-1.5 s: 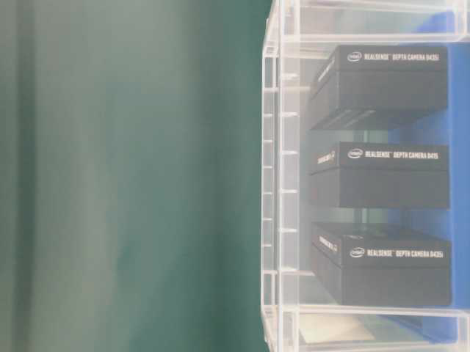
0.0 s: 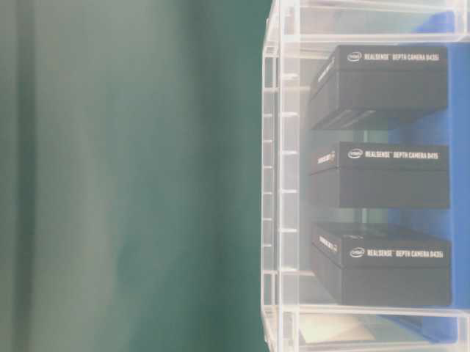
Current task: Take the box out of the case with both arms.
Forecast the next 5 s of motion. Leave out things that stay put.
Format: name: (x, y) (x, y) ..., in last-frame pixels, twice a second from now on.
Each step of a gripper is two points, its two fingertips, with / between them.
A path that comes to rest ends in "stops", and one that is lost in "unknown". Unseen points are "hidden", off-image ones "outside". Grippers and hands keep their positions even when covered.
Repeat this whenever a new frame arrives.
left gripper: outside outside outside outside outside outside outside outside outside (180, 344)/(187, 351) (188, 283)/(196, 338)
right gripper: outside outside outside outside outside outside outside outside outside (214, 65)/(222, 4) (220, 114)/(229, 53)

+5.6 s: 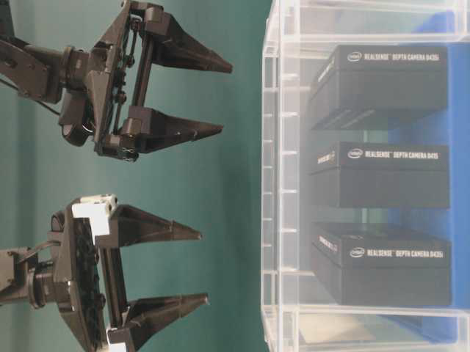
left gripper: (201, 235)/(208, 298) (206, 229)/(212, 291) (210, 222)/(216, 284) (213, 219)/(219, 282) (214, 220)/(219, 283) (214, 221)/(219, 283) (214, 221)/(219, 283) (214, 220)/(219, 282) (245, 223)/(250, 285) (291, 225)/(295, 287) (316, 227)/(318, 292)
right gripper: (223, 128)/(232, 69) (226, 129)/(235, 69) (229, 130)/(238, 70) (231, 130)/(239, 70) (231, 130)/(239, 70) (231, 129)/(240, 69) (232, 128)/(241, 67) (236, 126)/(243, 66) (262, 126)/(267, 64) (305, 124)/(310, 61) (330, 126)/(335, 68)

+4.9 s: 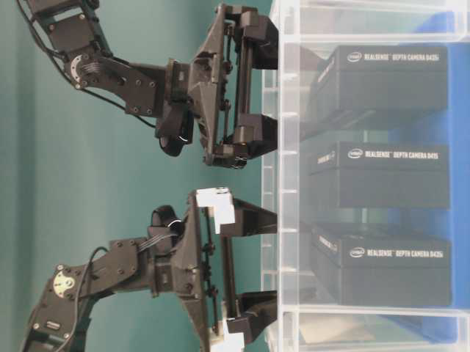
black RealSense D435i box: (380, 87) (380, 91) (380, 96) (381, 92) (382, 87) (373, 88) (268, 88) (159, 85) (97, 81) stops
black RealSense D435i box: (382, 265) (382, 263) (382, 261) (382, 263) (383, 266) (375, 273) (254, 284) (147, 281) (97, 271) (102, 270) (105, 269)
left gripper: (314, 228)/(316, 292) (324, 224)/(327, 292) (334, 221)/(339, 291) (337, 224)/(341, 290) (338, 229)/(341, 288) (325, 238)/(327, 296) (214, 250)/(216, 309) (115, 246)/(116, 307) (68, 236)/(69, 296) (72, 235)/(74, 295) (75, 234)/(77, 294)
right gripper: (329, 125)/(334, 67) (331, 129)/(337, 70) (334, 132)/(340, 73) (337, 126)/(343, 68) (339, 118)/(345, 61) (326, 121)/(332, 63) (231, 121)/(237, 63) (130, 117)/(139, 59) (68, 113)/(79, 55) (69, 117)/(79, 58) (71, 117)/(81, 59)

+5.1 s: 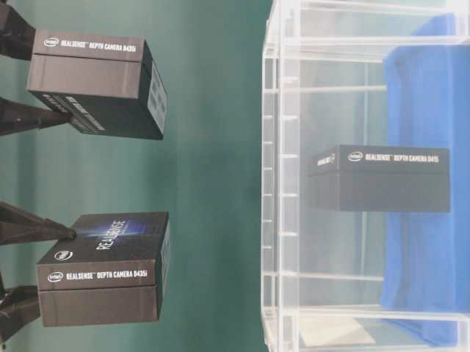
black RealSense D435i box: (98, 84) (98, 84) (98, 84) (90, 72) (70, 45) (64, 15) (66, 5) (70, 5) (70, 2) (70, 1) (80, 2)
black RealSense D435i box: (105, 269) (109, 271) (112, 271) (103, 276) (79, 288) (70, 321) (65, 336) (64, 339) (63, 338) (73, 340) (103, 344)
left gripper: (76, 234)/(77, 293) (80, 235)/(81, 294) (83, 235)/(85, 294) (71, 233)/(72, 302) (40, 230)/(41, 323) (11, 279)/(11, 344) (0, 300)/(0, 351) (0, 304)/(0, 351) (0, 302)/(0, 351) (2, 306)/(2, 351) (32, 316)/(32, 351)
right gripper: (71, 117)/(81, 59) (71, 117)/(81, 59) (71, 117)/(81, 58) (57, 111)/(68, 43) (23, 97)/(36, 7) (6, 45)/(10, 2) (0, 27)/(2, 0) (0, 27)/(4, 0) (0, 23)/(6, 0) (0, 22)/(6, 0) (10, 22)/(16, 0)

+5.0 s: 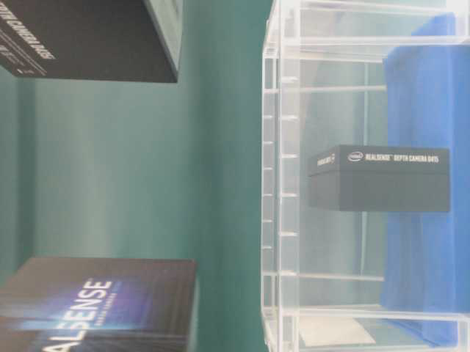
black RealSense D435i box: (70, 1) (208, 4) (302, 18) (395, 32) (458, 46) (465, 65) stops
black RealSense D435i box: (90, 345) (282, 341) (352, 326) (421, 310) (467, 311) (469, 323) stops
left gripper: (21, 317)/(21, 351) (190, 302)/(194, 351) (298, 302)/(300, 351) (405, 302)/(406, 351) (469, 313)/(469, 351) (469, 318)/(469, 351) (443, 304)/(444, 351) (321, 266)/(324, 351) (177, 256)/(181, 351) (26, 261)/(30, 351) (37, 267)/(41, 351)
right gripper: (0, 22)/(6, 0) (146, 15)/(157, 0) (268, 33)/(277, 0) (389, 51)/(397, 0) (469, 67)/(469, 0) (469, 82)/(469, 0) (439, 78)/(441, 0) (294, 52)/(305, 0) (160, 32)/(173, 0) (35, 16)/(48, 0) (39, 24)/(52, 0)

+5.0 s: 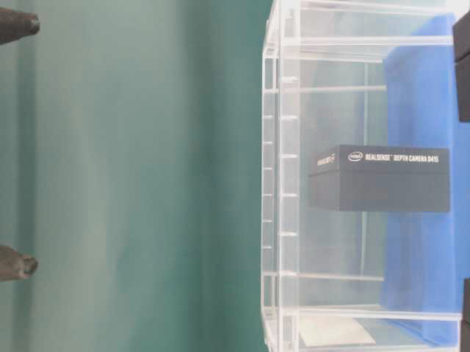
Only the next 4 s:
left gripper: (37, 265)/(40, 351) (55, 324)/(59, 351) outside outside outside outside outside outside outside
right gripper: (39, 24)/(51, 0) (44, 0)/(57, 0) outside outside outside outside outside outside outside

